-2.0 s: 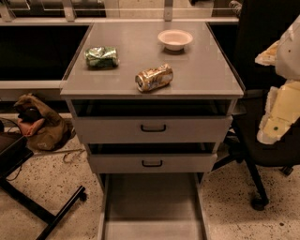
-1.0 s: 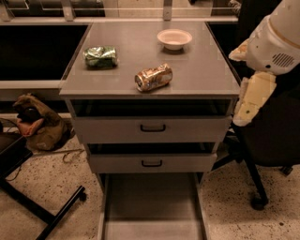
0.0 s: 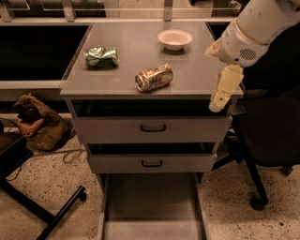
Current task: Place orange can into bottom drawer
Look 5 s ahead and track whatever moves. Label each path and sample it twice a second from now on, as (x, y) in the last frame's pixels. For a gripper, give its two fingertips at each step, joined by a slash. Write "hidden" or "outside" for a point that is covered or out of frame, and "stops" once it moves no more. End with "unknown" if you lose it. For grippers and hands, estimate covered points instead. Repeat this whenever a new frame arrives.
robot gripper: (215, 109)/(206, 53) (199, 95)/(186, 44) (181, 82)/(166, 32) (179, 83)/(164, 35) (172, 89)/(158, 42) (169, 90)/(155, 45) (165, 92)/(152, 48) (163, 94)/(151, 52) (162, 95)/(151, 58) (160, 94)/(152, 64) (157, 89)/(152, 70)

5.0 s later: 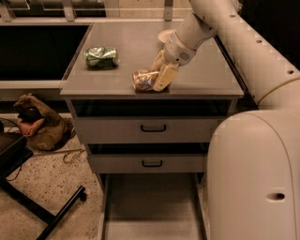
orange can: (151, 80) (157, 81) (162, 91) (165, 104) (164, 113) (165, 125) (166, 144) (161, 154) (157, 165) (150, 180) (148, 184)
robot gripper: (157, 89)/(152, 70) (161, 90)/(156, 70) (165, 101)/(162, 79) (169, 115)/(166, 92) (168, 124)/(165, 102) (169, 136)/(166, 114) (170, 154)/(167, 133) (166, 164)/(162, 143) (161, 174)/(158, 153) (153, 190)/(151, 169) (151, 194)/(149, 174)

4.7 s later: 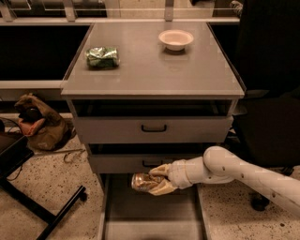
orange can: (148, 183) (148, 185) (151, 191) (154, 197) (153, 200) (153, 207) (155, 209) (156, 209) (155, 212) (155, 215) (155, 218)
robot gripper: (151, 193)/(150, 173) (151, 194)/(149, 175) (154, 201)/(153, 181) (156, 207)/(156, 188) (155, 210)/(155, 191) (154, 217)/(155, 199) (156, 217)/(157, 201) (156, 217)/(158, 201) (155, 220)/(158, 204) (155, 222)/(158, 207) (155, 225)/(158, 210)

